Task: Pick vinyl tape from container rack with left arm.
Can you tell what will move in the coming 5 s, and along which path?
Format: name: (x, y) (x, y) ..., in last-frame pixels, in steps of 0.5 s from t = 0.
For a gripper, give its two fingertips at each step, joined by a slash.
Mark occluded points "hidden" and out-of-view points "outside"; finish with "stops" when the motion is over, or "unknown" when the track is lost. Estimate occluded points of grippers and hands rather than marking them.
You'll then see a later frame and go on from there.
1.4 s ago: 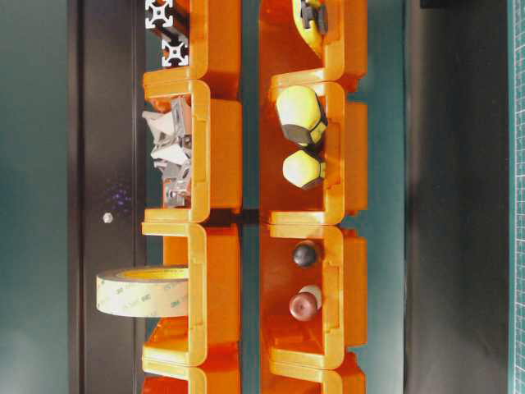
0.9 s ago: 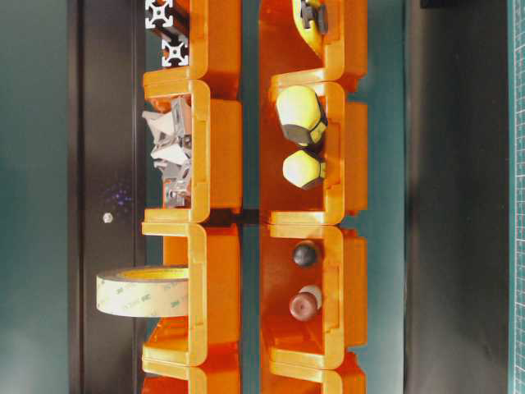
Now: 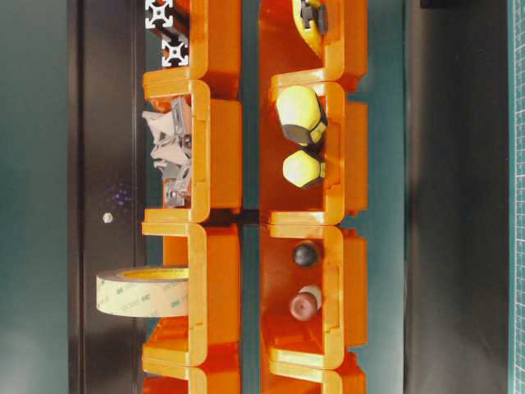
red vinyl tape roll: (164, 387) (164, 387) (164, 387) (164, 387) hidden hidden hidden (75, 371) hidden hidden hidden
black robot gripper: outside outside outside outside outside outside outside outside (523, 378)/(523, 392) (523, 353)/(523, 379) (523, 311)/(523, 354)

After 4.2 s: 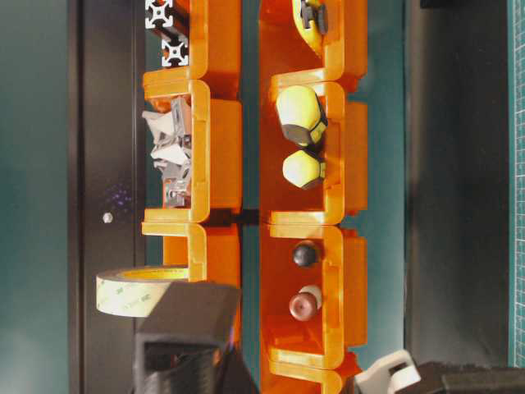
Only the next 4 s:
black robot gripper: (523, 378)/(523, 392) (523, 336)/(523, 369) (523, 299)/(523, 348) (491, 297)/(491, 349) (299, 360)/(302, 374) outside outside outside outside

